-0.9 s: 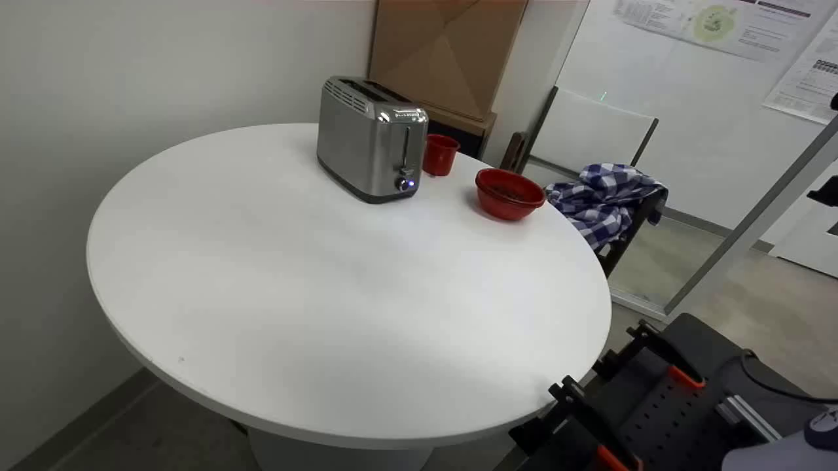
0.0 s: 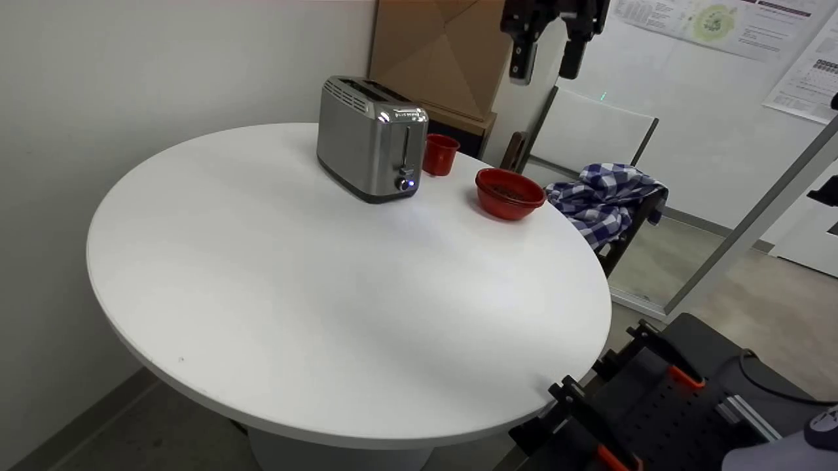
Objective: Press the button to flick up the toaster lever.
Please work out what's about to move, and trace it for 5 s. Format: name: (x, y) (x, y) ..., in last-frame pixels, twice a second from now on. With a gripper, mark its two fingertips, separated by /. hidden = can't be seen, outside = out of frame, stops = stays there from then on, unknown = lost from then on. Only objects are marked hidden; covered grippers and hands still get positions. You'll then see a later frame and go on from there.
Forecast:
gripper: (565, 78)/(520, 85) (550, 116)/(518, 127) (524, 143)/(493, 154) (498, 161)/(470, 172) (482, 173)/(455, 184) (467, 176)/(441, 189) (450, 180)/(424, 193) (442, 178)/(415, 191) (439, 178)/(412, 190) stops

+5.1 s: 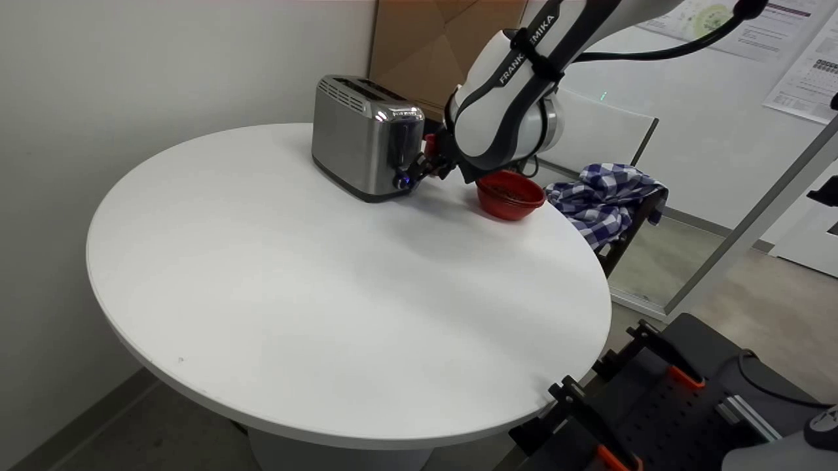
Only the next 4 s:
toaster lever: (405, 169) (405, 169) (405, 169) (405, 169) (405, 169) (405, 169) (405, 165) (411, 137) (411, 137)
gripper: (438, 176)/(411, 186) (438, 177)/(410, 186) (440, 175)/(413, 185) (438, 177)/(411, 186) (439, 176)/(411, 184) (439, 179)/(411, 187) (439, 177)/(411, 183) (442, 190)/(414, 196) (457, 207)/(427, 208)

